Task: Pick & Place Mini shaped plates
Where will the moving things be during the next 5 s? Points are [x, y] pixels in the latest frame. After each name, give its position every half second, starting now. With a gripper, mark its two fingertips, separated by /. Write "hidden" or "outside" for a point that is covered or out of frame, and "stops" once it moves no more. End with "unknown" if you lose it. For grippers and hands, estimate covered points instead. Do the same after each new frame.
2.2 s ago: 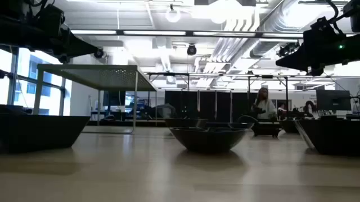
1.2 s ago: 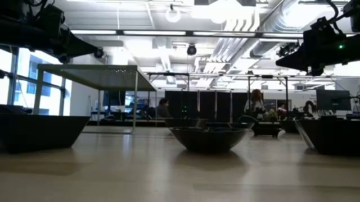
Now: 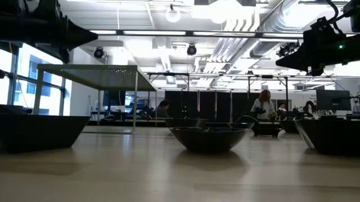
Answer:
black square bowl: [41, 133] [41, 133] [41, 133] [41, 133] [41, 133] [41, 133] [42, 133] [44, 95] [70, 79] [103, 71] [126, 67]
robot's left gripper: [99, 37]/[99, 36] [109, 20]/[109, 20] [114, 20]/[114, 20] [69, 54]/[69, 54] [46, 87]/[53, 80] [46, 117]/[53, 112] [43, 125]/[48, 121] [47, 105]/[47, 104] [149, 14]/[149, 14] [132, 47]/[132, 47] [113, 65]/[113, 65]

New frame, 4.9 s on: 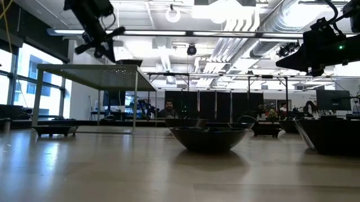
black square bowl: [129, 65] [119, 70] hidden hidden hidden hidden hidden hidden hidden hidden hidden
robot's left gripper: [114, 63]/[114, 63] [110, 71]/[110, 71] [110, 74]/[110, 73] [110, 73]/[111, 73] [109, 72]/[115, 70] [108, 34]/[108, 34] [150, 12]/[150, 12] [172, 6]/[172, 5] [173, 6]/[173, 6] [173, 5]/[173, 5] [169, 6]/[169, 6]
robot's right gripper: [276, 64]/[276, 65] [276, 64]/[276, 65] [276, 64]/[276, 65] [276, 64]/[276, 65] [276, 64]/[276, 65] [276, 64]/[276, 65] [276, 64]/[277, 65] [275, 46]/[275, 47] [273, 32]/[273, 33] [270, 46]/[270, 46] [265, 58]/[265, 58]

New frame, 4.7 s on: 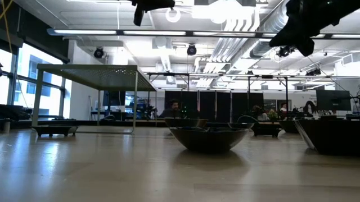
small black footed dish: [267, 130] [267, 130] [267, 130] [267, 130] [267, 130] [267, 130] [267, 130] [266, 130] [257, 115] [233, 89] [202, 62]
robot's left gripper: [174, 4]/[174, 4] [167, 3]/[167, 3] [166, 11]/[166, 11] [158, 12]/[158, 12] [156, 14]/[156, 14] [156, 14]/[156, 14] [156, 21]/[156, 21] [155, 23]/[155, 23] [155, 23]/[155, 23] [155, 25]/[155, 25] [154, 33]/[155, 28]
robot's right gripper: [268, 47]/[268, 47] [258, 58]/[258, 59] [258, 82]/[260, 86] [250, 82]/[254, 89] [257, 103]/[260, 108] [261, 115]/[263, 119] [264, 131]/[264, 134] [263, 131]/[263, 131] [256, 111]/[256, 111] [235, 85]/[235, 85] [210, 60]/[210, 60]

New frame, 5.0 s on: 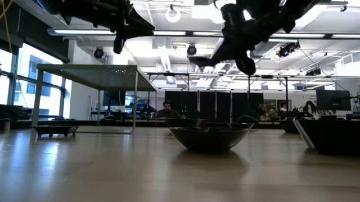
small black footed dish: [202, 62] [187, 31] [185, 17] [184, 11] [186, 15] [187, 19] [187, 20] [183, 22] [153, 27] [126, 48] [109, 64]
robot's left gripper: [154, 33]/[155, 28] [153, 27]/[155, 21] [153, 26]/[155, 19] [153, 25]/[157, 12] [165, 20]/[170, 6] [174, 24]/[181, 12] [176, 17]/[176, 17] [175, 19]/[175, 19] [142, 25]/[142, 25] [108, 44]/[108, 44] [103, 62]/[103, 62]
robot's right gripper: [210, 60]/[210, 60] [196, 33]/[196, 33] [193, 20]/[193, 20] [193, 11]/[193, 11] [194, 19]/[194, 19] [195, 20]/[195, 20] [195, 20]/[195, 20] [194, 19]/[196, 22] [195, 20]/[198, 27] stops

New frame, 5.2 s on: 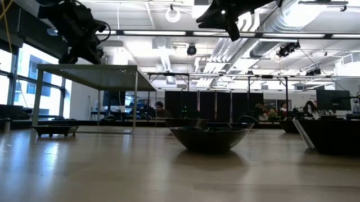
robot's left gripper: [101, 65]/[101, 65] [103, 70]/[103, 70] [99, 72]/[103, 69] [95, 73]/[97, 71] [95, 49]/[95, 49] [112, 30]/[112, 30] [120, 24]/[120, 24] [126, 30]/[126, 30] [130, 31]/[130, 31] stops
robot's right gripper: [196, 22]/[198, 26] [196, 22]/[198, 26] [196, 22]/[198, 26] [196, 22]/[198, 26] [199, 29]/[200, 31] [199, 26]/[199, 26] [217, 43]/[217, 44] [230, 73]/[232, 84] [216, 115]/[220, 125] [212, 127]/[214, 129] [216, 131]/[218, 136]

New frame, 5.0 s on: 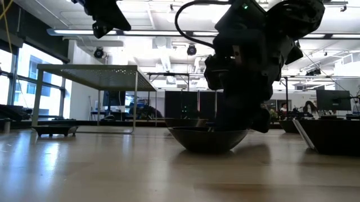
black round bowl: [208, 139] [200, 105] [178, 47] [174, 21] [175, 19] [171, 15] [151, 6] [118, 18] [99, 39] [96, 57] [95, 64]
robot's left gripper: [129, 30]/[129, 30] [129, 29]/[129, 29] [135, 23]/[136, 17] [148, 16]/[151, 9] [157, 14]/[160, 7] [159, 11]/[159, 10] [146, 9]/[146, 9] [111, 18]/[111, 18] [102, 47]/[102, 47] [104, 57]/[104, 57] [100, 66]/[100, 66]
robot's right gripper: [216, 131]/[218, 136] [204, 104]/[204, 105] [190, 47]/[191, 47] [189, 16]/[189, 16] [188, 15]/[189, 15] [187, 13]/[188, 13] [184, 6]/[189, 13] [183, 4]/[186, 9] stops

